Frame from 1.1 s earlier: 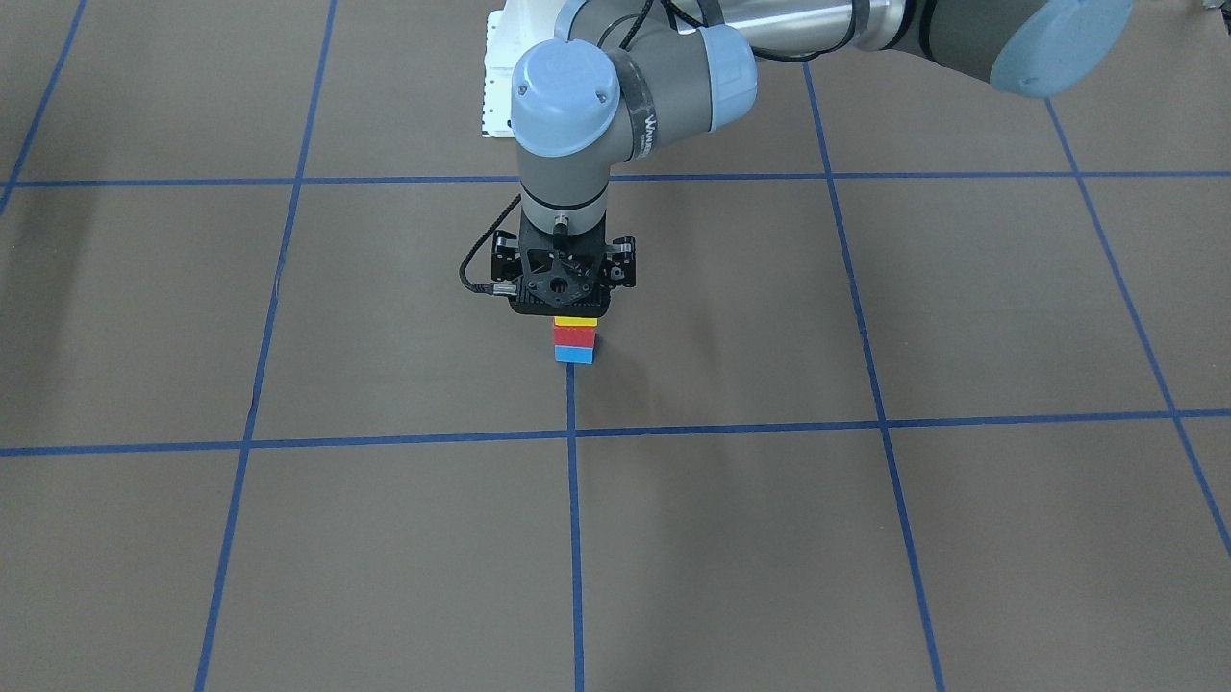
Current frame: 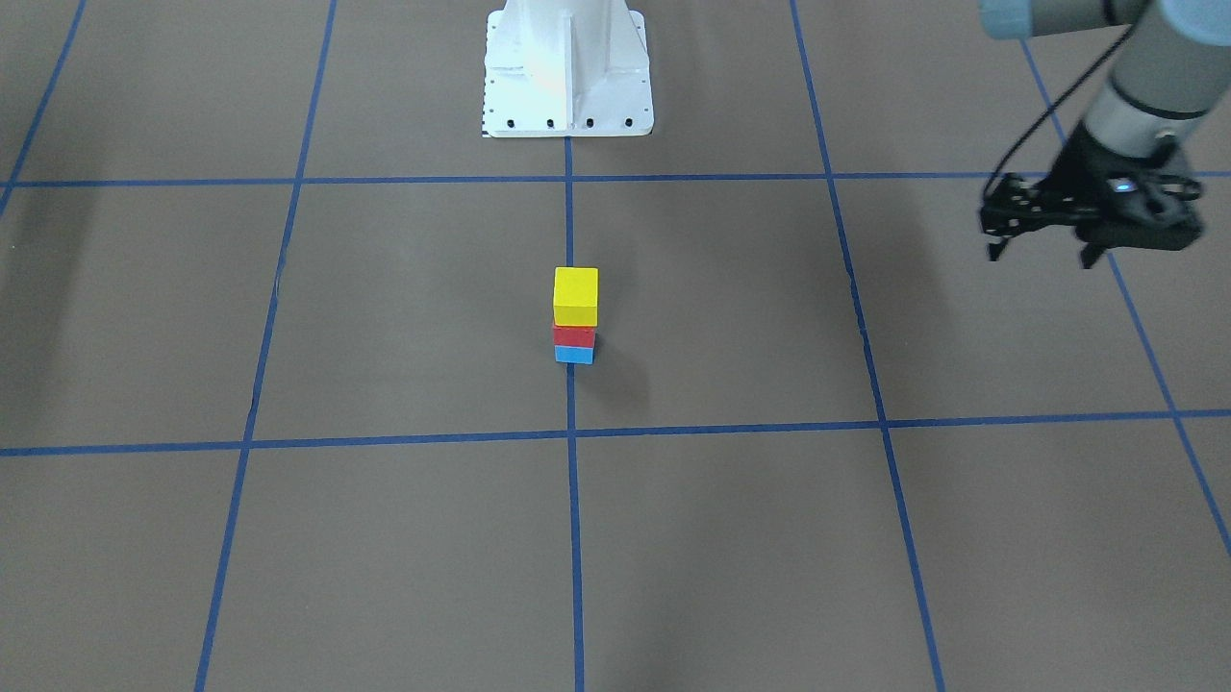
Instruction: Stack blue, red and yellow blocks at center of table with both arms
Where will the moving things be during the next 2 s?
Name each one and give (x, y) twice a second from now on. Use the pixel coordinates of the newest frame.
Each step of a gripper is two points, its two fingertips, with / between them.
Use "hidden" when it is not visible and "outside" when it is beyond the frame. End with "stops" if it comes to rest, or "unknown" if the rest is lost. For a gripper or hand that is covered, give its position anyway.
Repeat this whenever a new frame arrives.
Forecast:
robot's left gripper: (1123, 261)/(1036, 253) outside outside outside outside

